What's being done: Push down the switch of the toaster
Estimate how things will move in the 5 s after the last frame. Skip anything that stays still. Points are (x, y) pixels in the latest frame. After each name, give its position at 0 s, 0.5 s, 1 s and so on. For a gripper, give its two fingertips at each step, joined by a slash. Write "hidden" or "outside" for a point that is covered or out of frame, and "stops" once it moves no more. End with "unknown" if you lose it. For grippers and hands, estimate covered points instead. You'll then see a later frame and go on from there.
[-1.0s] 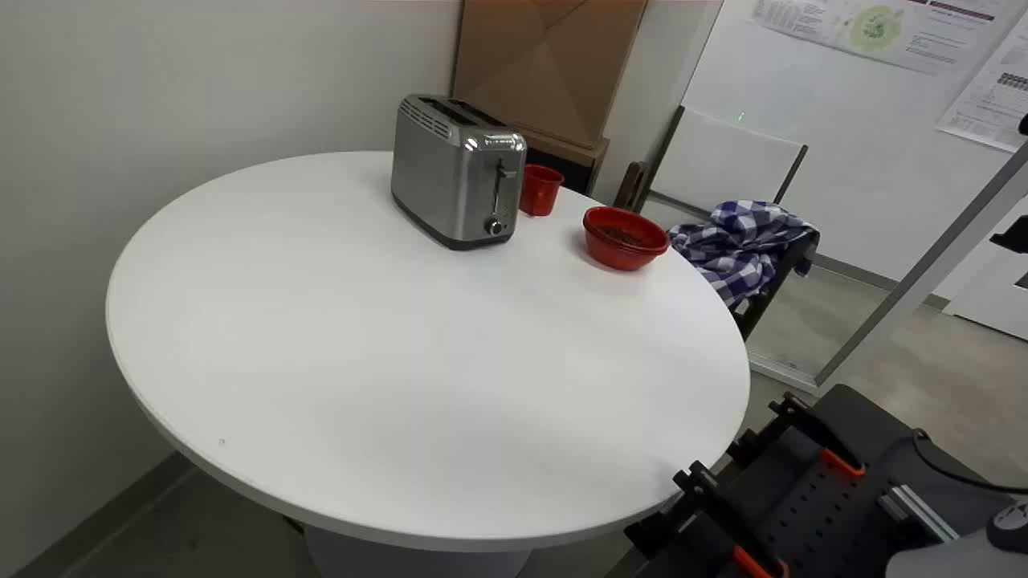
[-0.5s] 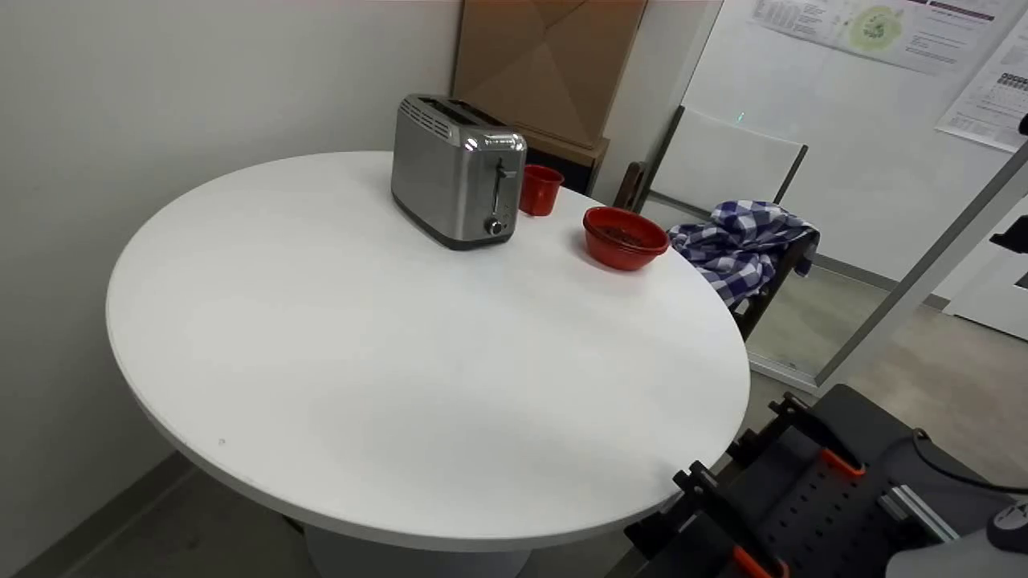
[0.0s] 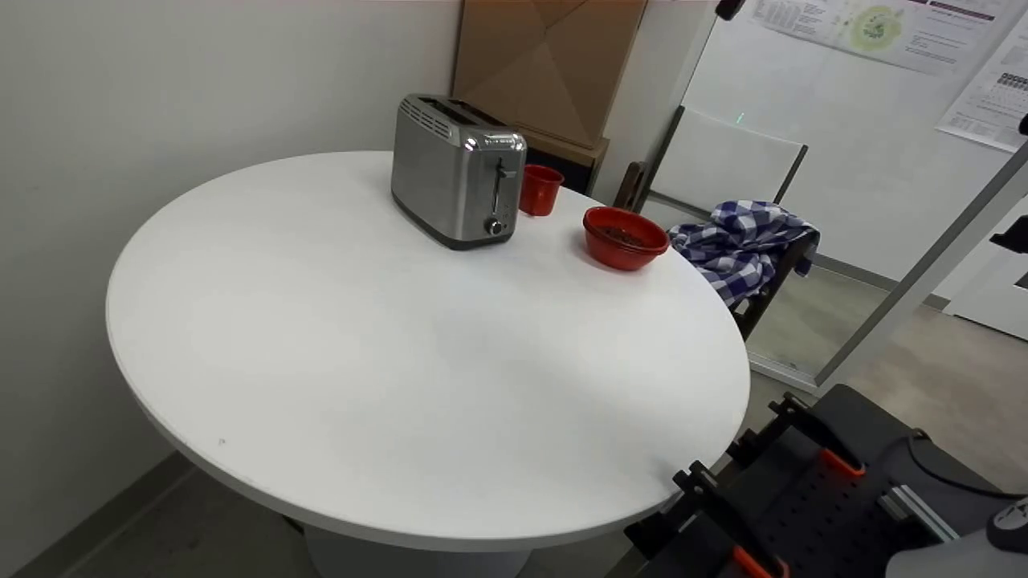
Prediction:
black toaster lever: (508, 172) (508, 172) (508, 172) (508, 172) (508, 172) (506, 173) (504, 183) (501, 196) (498, 210) stops
gripper: (721, 17)/outside (635, 53)/(592, 47) (589, 86)/(574, 87) (552, 117)/(550, 118) (521, 136)/(519, 136) (508, 157)/(506, 158) (505, 174)/(504, 175) (498, 203)/(497, 204) (499, 205)/(497, 205) (527, 188)/(504, 196) (607, 120)/(560, 124)

